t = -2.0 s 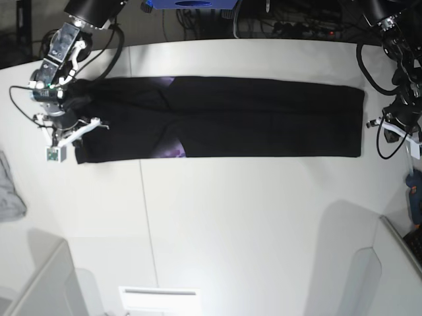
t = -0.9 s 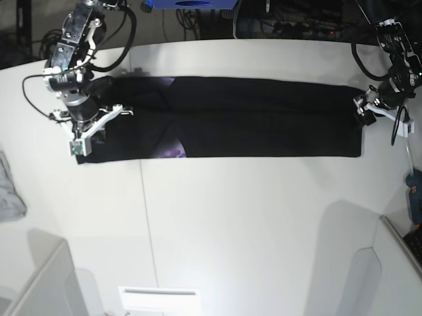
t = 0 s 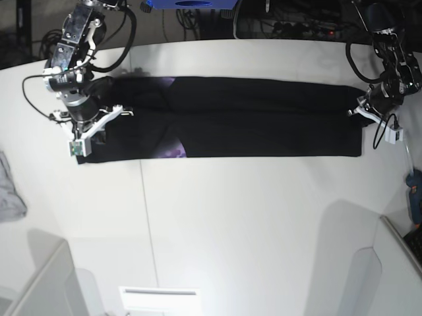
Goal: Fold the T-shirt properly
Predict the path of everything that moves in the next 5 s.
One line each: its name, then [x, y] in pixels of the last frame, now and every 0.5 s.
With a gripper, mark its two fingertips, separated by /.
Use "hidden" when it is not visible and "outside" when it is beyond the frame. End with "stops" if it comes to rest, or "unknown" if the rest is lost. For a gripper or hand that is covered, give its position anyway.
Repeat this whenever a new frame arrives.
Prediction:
black T-shirt with purple and orange print: [218, 118] [226, 118] [219, 118] [207, 119] [201, 119] [199, 119] [199, 119] [198, 119] stops
robot's left gripper: [356, 124]/[354, 125] [371, 126]/[369, 126] [318, 123]/[315, 122] [283, 126]/[280, 126] [247, 129]/[244, 128] [242, 127]/[239, 127] [239, 128]/[236, 127] [238, 128]/[235, 127] [230, 126]/[227, 125] [228, 130]/[225, 130] [220, 126]/[213, 124]

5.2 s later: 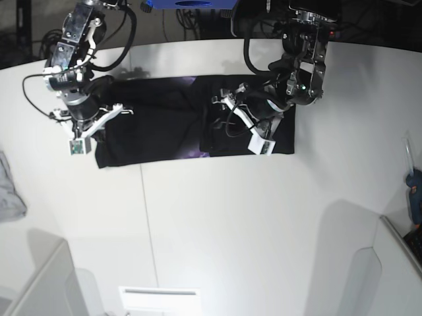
black T-shirt with purple and orange print: [194, 119] [194, 119] [194, 119] [194, 119] [194, 119] [185, 123] [175, 123] [169, 120] [173, 119] [172, 116] [175, 115]
robot's left gripper: [227, 128]/[208, 124] [232, 136]/[210, 131] [322, 116]/[322, 116] [310, 112]/[309, 112] [292, 121]/[291, 121] [265, 127]/[265, 127] [243, 129]/[243, 129] [221, 124]/[221, 124] [216, 123]/[215, 123] [209, 119]/[208, 119] [212, 117]/[212, 117]
robot's right gripper: [101, 144]/[101, 144] [104, 142]/[104, 142] [104, 151]/[79, 144] [112, 140]/[91, 133] [125, 136]/[109, 133] [113, 144]/[109, 143] [115, 152]/[111, 151] [137, 146]/[132, 146] [149, 140]/[146, 140] [164, 145]/[160, 145] [165, 140]/[161, 140]

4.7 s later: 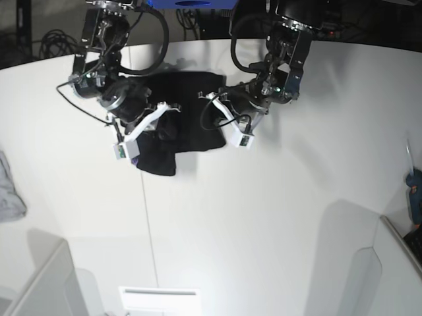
robot's left gripper: [209, 119]/[209, 119] [211, 117]/[211, 117] [219, 112]/[219, 112] [255, 109]/[254, 109] [301, 111]/[301, 111] [322, 114]/[322, 114] [346, 114]/[346, 114] [340, 106]/[340, 106] [330, 101]/[330, 101] [304, 100]/[304, 100] [280, 107]/[250, 101]
robot's right gripper: [169, 143]/[165, 143] [165, 134]/[161, 134] [164, 132]/[160, 133] [165, 131]/[161, 131] [173, 127]/[155, 127] [212, 120]/[194, 122] [221, 143]/[203, 149] [177, 114]/[177, 114] [213, 131]/[213, 131] [229, 141]/[228, 141] [181, 134]/[181, 134]

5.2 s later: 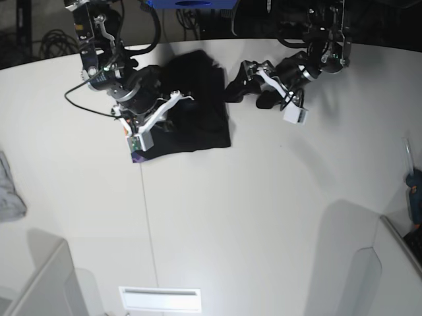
black T-shirt with purple and orange print: [175, 109] [175, 109] [176, 109] [179, 109] [200, 112] [210, 101] [212, 96] [208, 97] [202, 102] [200, 104] [198, 106]
robot's left gripper: [257, 107]/[228, 100] [234, 111]/[207, 106] [223, 119]/[198, 114] [215, 117]/[211, 116] [243, 133]/[239, 131] [245, 138]/[243, 133] [226, 139]/[227, 134] [201, 140]/[202, 135] [189, 140]/[190, 135] [186, 141]/[187, 136] [183, 169]/[189, 145]
robot's right gripper: [174, 133]/[174, 133] [132, 137]/[131, 137] [134, 136]/[134, 136] [98, 136]/[98, 136] [104, 124]/[104, 124] [110, 118]/[110, 118] [112, 94]/[112, 94] [142, 86]/[142, 86] stops

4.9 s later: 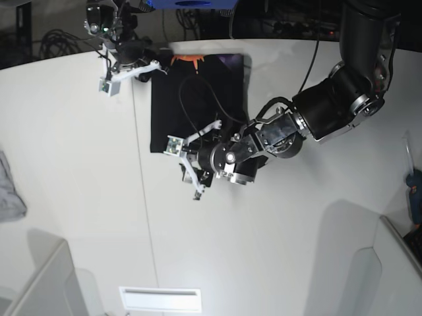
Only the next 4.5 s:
robot's left gripper: [184, 165]/[189, 144] [179, 194]/[185, 161] [236, 204]/[236, 204] [298, 115]/[297, 115] [327, 29]/[327, 28] outside outside [297, 11]/[297, 10] [292, 0]/[292, 0] [287, 3]/[287, 3]
robot's right gripper: [143, 84]/[142, 84] [131, 85]/[131, 85] [91, 92]/[91, 92] [87, 59]/[87, 59] outside outside outside outside outside [166, 15]/[166, 15]

